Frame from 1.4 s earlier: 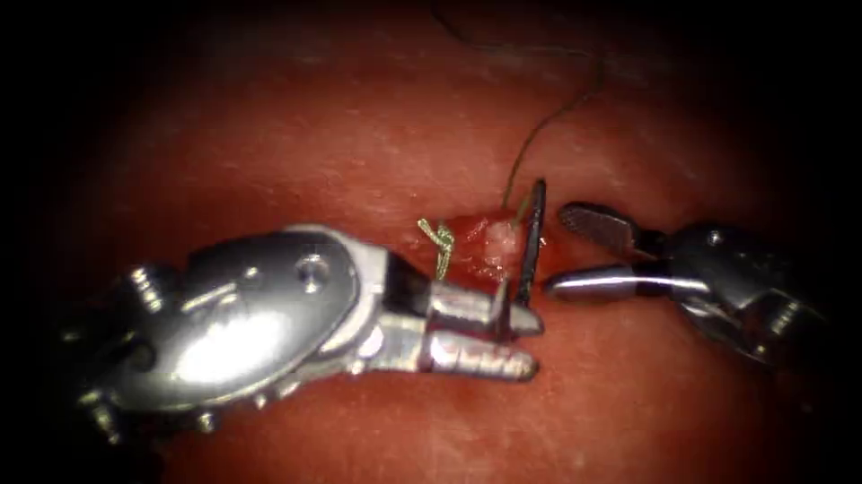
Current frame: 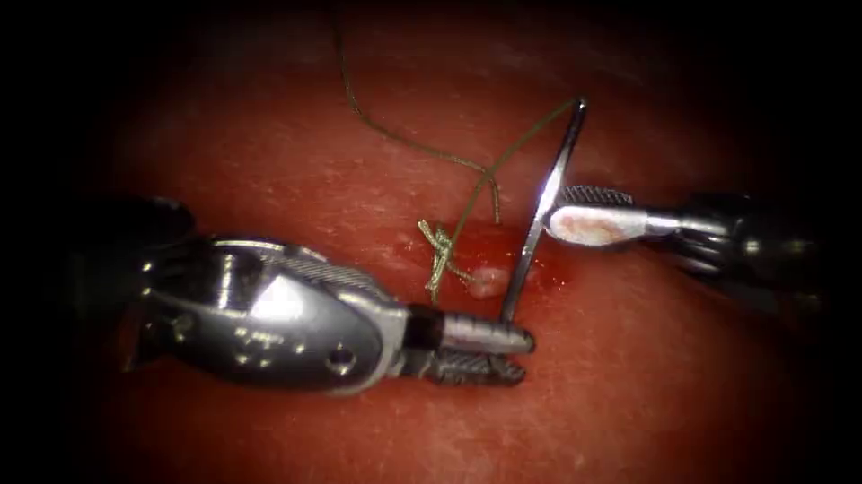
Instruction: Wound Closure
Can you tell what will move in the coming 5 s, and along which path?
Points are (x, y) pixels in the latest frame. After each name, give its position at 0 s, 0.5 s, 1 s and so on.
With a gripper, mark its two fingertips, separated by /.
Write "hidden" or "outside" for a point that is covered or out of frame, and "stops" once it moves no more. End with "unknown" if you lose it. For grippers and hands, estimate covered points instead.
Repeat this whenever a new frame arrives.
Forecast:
curved suture needle: (540, 221) (543, 227) (546, 234) (545, 255) (570, 282) (579, 252) (568, 246) (559, 245) (551, 195) (525, 187) (506, 208)
green suture thread: (455, 156) (455, 156) (455, 156) (455, 157) (463, 158) (465, 161) (453, 157) (438, 164) (419, 171) (411, 179) (408, 187)
left gripper: (533, 342)/(524, 374) (538, 317)/(534, 378) (542, 292)/(544, 383) (534, 319)/(528, 435) (468, 281)/(462, 381) (480, 279)/(477, 315) (495, 263)/(496, 278) (485, 257)/(486, 270) (477, 271)/(476, 287) (476, 277)/(473, 294) (475, 276)/(470, 292)
right gripper: (560, 195)/(545, 223) (550, 187)/(540, 207) (539, 179)/(534, 191) (532, 180)/(531, 192) (559, 181)/(558, 202) (581, 137)/(577, 163) (573, 131)/(569, 157) (566, 128)/(560, 153) (564, 78)/(554, 106) (541, 69)/(529, 101) (514, 100)/(502, 134)

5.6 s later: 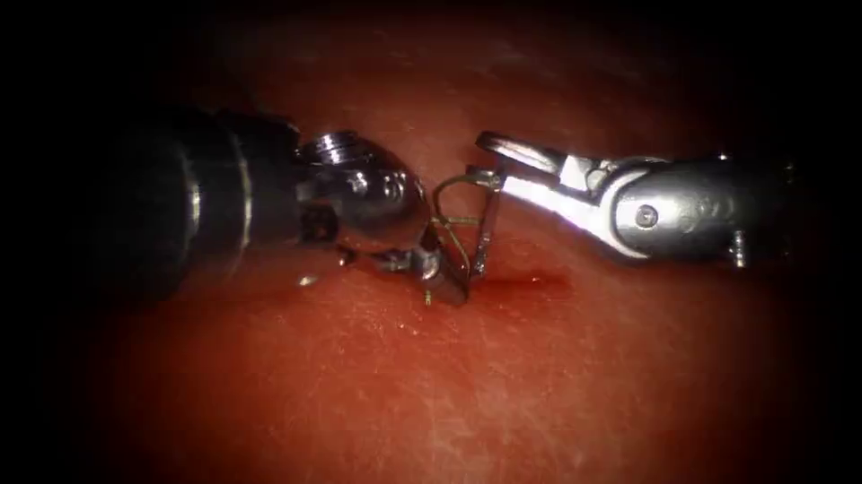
curved suture needle: (489, 226) (510, 216) (509, 223) (507, 223) (509, 221) (507, 221) (510, 208) (506, 214) (494, 233) (497, 239) (502, 241)
left gripper: (467, 288)/(461, 302) (492, 402)/(486, 421) (516, 378)/(512, 397) (497, 383)/(492, 400) (485, 378)/(481, 394) (481, 379)/(476, 395) (485, 378)/(480, 394) (481, 381)/(475, 395) (474, 387)/(468, 398) stops
right gripper: (478, 138)/(467, 173) (504, 122)/(493, 156) (492, 136)/(485, 169) (486, 141)/(480, 177) (491, 131)/(485, 165) (493, 127)/(486, 159) (498, 117)/(490, 147) (493, 127)/(486, 157) (471, 154)/(467, 186) (472, 164)/(466, 192) (477, 170)/(470, 196)

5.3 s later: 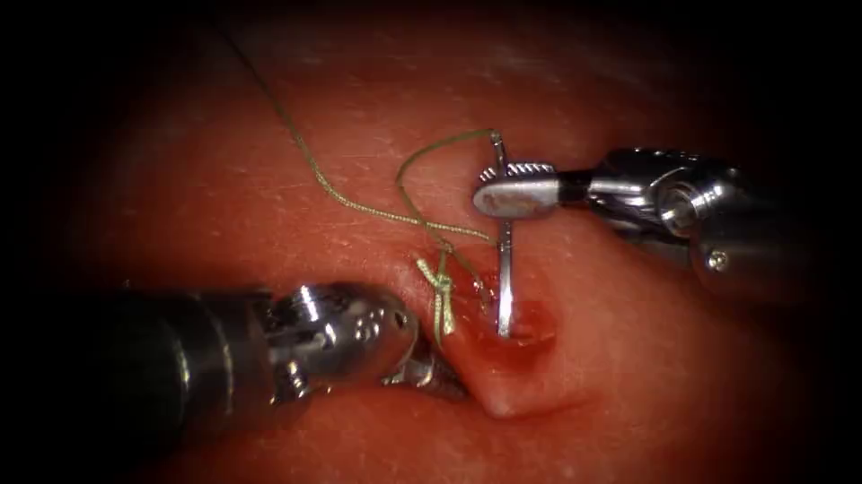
curved suture needle: (505, 242) (501, 320) (526, 307) (532, 300) (529, 300) (517, 298) (499, 282) (482, 265) (445, 242) (383, 202) (327, 172)
green suture thread: (391, 199) (388, 172) (421, 172) (432, 173) (431, 174) (423, 172) (428, 171) (433, 169) (443, 176) (449, 193) (484, 203)
left gripper: (467, 389)/(461, 399) (469, 367)/(462, 383) (475, 344)/(468, 383) (510, 334)/(498, 404) (551, 370)/(536, 432) (559, 386)/(550, 417) (541, 338)/(534, 363) (523, 290)/(519, 308) (486, 236)/(483, 250) (425, 181)/(421, 196) (369, 107)/(363, 121)
right gripper: (480, 173)/(473, 199) (483, 247)/(478, 263) (499, 187)/(497, 226) (526, 165)/(514, 225) (533, 175)/(523, 234) (531, 179)/(521, 237) (539, 210)/(532, 278) (547, 240)/(542, 319) (540, 265)/(537, 356) (486, 273)/(481, 365) (473, 277)/(464, 365)

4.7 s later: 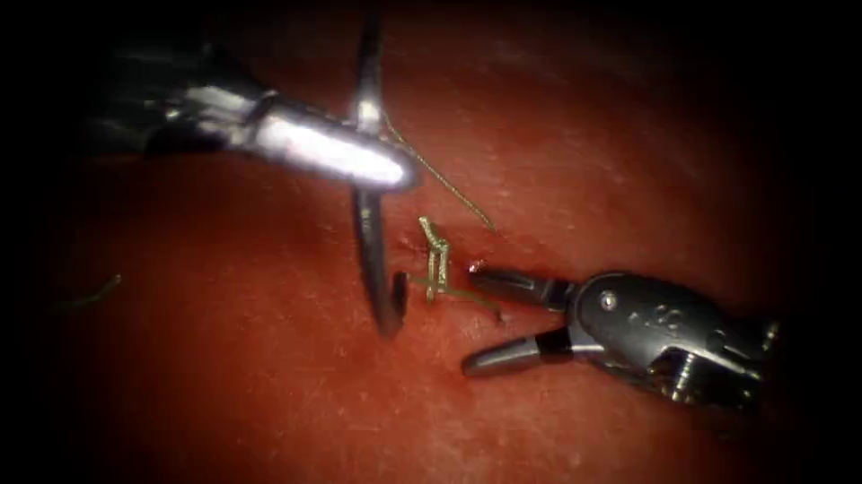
curved suture needle: (372, 188) (296, 161) (296, 156) (292, 131) (279, 146) (233, 138) (216, 129) (209, 122) (186, 115) (164, 108) (141, 101)
green suture thread: (447, 195) (509, 208) (512, 204) (479, 168) (453, 194) (452, 175) (462, 172) (474, 176) (449, 209) (424, 242) (399, 276)
left gripper: (416, 165)/(411, 180) (338, 69)/(331, 82) (337, 62)/(330, 75) (257, 64)/(248, 97) (162, 116)/(156, 147) (113, 142)/(108, 167) (101, 140)/(97, 164) (97, 134)/(92, 157) (85, 125)/(80, 147) (73, 117)/(68, 138) (61, 108)/(57, 128)
right gripper: (469, 277)/(462, 367) (475, 277)/(466, 363) (478, 309)/(475, 328) (474, 316)/(471, 336) (420, 357)/(417, 378) (482, 314)/(474, 403) (505, 313)/(498, 380) (509, 327)/(505, 347) (511, 324)/(506, 378) (513, 321)/(506, 409) (515, 319)/(506, 440)

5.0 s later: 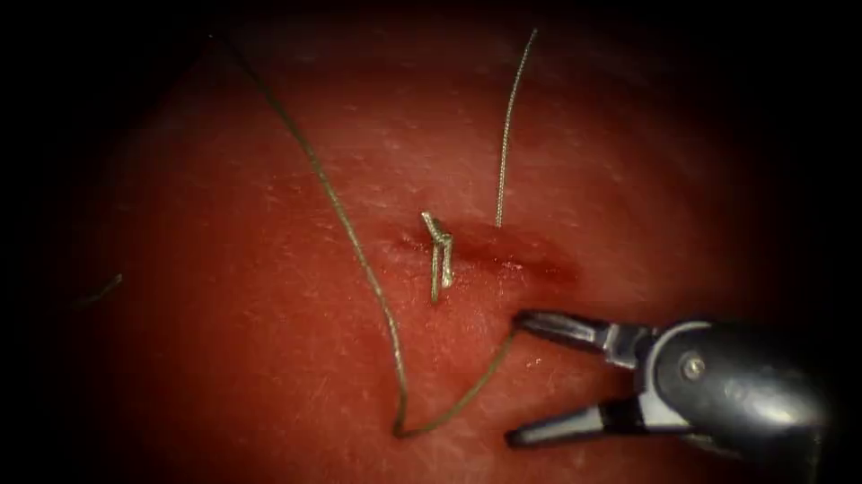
curved suture needle: (141, 101) (144, 105) (146, 110) (148, 114) (150, 116) (155, 124) (157, 126) (160, 129) (160, 131) (159, 181) (159, 252)
green suture thread: (399, 276) (398, 279) (397, 282) (396, 285) (403, 292) (409, 298) (411, 299) (413, 303) (414, 305) (420, 324) (430, 332)
left gripper: (61, 108)/(57, 128) (64, 112)/(60, 132) (67, 116)/(63, 137) (70, 121)/(66, 142) (72, 123)/(68, 144) (79, 129)/(75, 151) (82, 131)/(78, 153) (85, 135)/(81, 157) (85, 137)/(81, 159) (84, 178)/(79, 200) (112, 213)/(105, 251)
right gripper: (515, 319)/(506, 440) (496, 331)/(491, 426) (473, 345)/(473, 417) (450, 359)/(455, 407) (605, 192)/(590, 284) (536, 138)/(508, 187) (515, 112)/(489, 145) (490, 102)/(482, 115) (490, 107)/(482, 131) (513, 111)/(496, 154) (539, 109)/(515, 164)

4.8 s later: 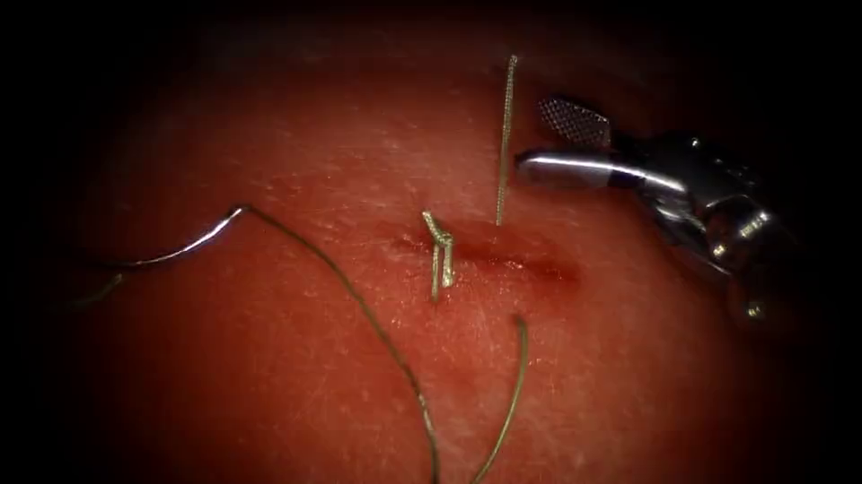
curved suture needle: (159, 253) (159, 252) (159, 251) (158, 251) (170, 246) (152, 247) (174, 247) (221, 244) (270, 268) (237, 343) (212, 305)
green suture thread: (428, 350) (433, 306) (436, 280) (436, 280) (452, 217) (453, 171) (478, 155) (510, 160) (534, 184) (537, 212) (514, 219)
left gripper: (84, 238)/(79, 259) (154, 175)/(144, 239) (216, 147)/(206, 233) (264, 173)/(263, 249) (283, 197)/(282, 225) (268, 188)/(267, 207) (312, 172)/(311, 192) (374, 168)/(373, 188) (420, 204)/(417, 224) (402, 273)/(400, 297) (399, 219)/(396, 245)
right gripper: (540, 108)/(516, 163) (538, 112)/(513, 166) (533, 115)/(509, 169) (527, 116)/(501, 172) (520, 119)/(494, 175) (528, 127)/(505, 189) (515, 153)/(504, 187) (456, 168)/(451, 183) (410, 122)/(391, 171) (428, 106)/(390, 195) (436, 141)/(399, 236)

